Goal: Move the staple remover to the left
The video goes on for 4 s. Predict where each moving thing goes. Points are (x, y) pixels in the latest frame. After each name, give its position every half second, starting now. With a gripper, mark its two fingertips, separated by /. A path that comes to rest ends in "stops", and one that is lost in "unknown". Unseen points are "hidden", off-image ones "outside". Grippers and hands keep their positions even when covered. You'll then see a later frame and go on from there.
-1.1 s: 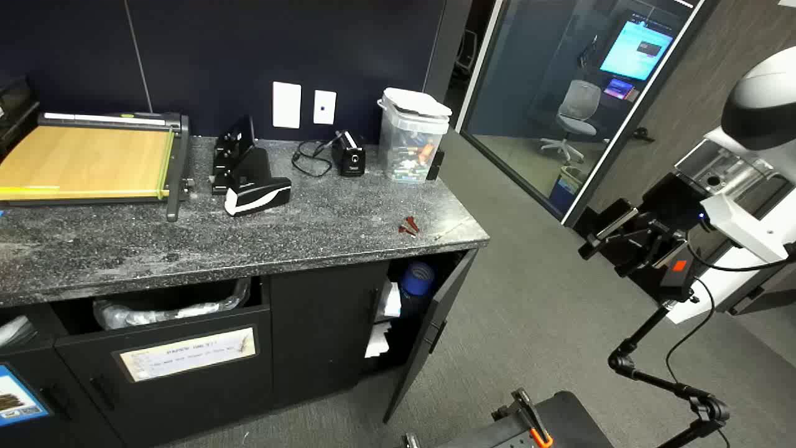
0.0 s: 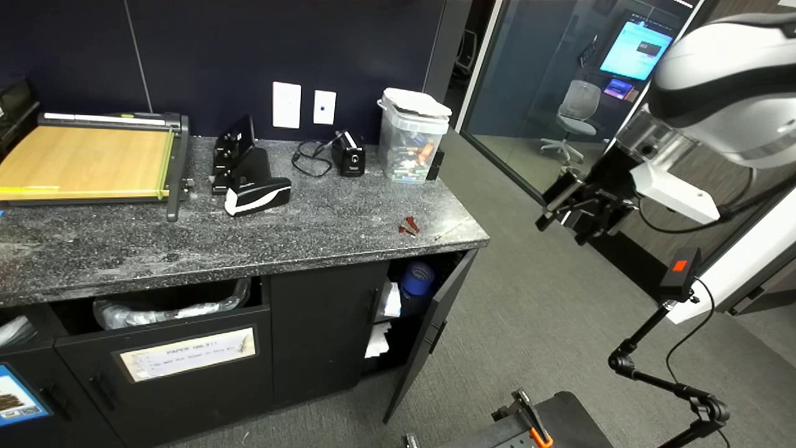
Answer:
red staple remover: (408, 227) (408, 227) (408, 227) (408, 227) (408, 227) (402, 225) (391, 222) hidden hidden
gripper: (579, 241)/(543, 229) (520, 199)/(485, 196) (477, 202)/(447, 204) (447, 215)/(419, 219) (431, 220)/(405, 225) (423, 227)/(405, 230) (412, 229)/(407, 230) (356, 218)/(350, 219) (348, 237)/(343, 239)

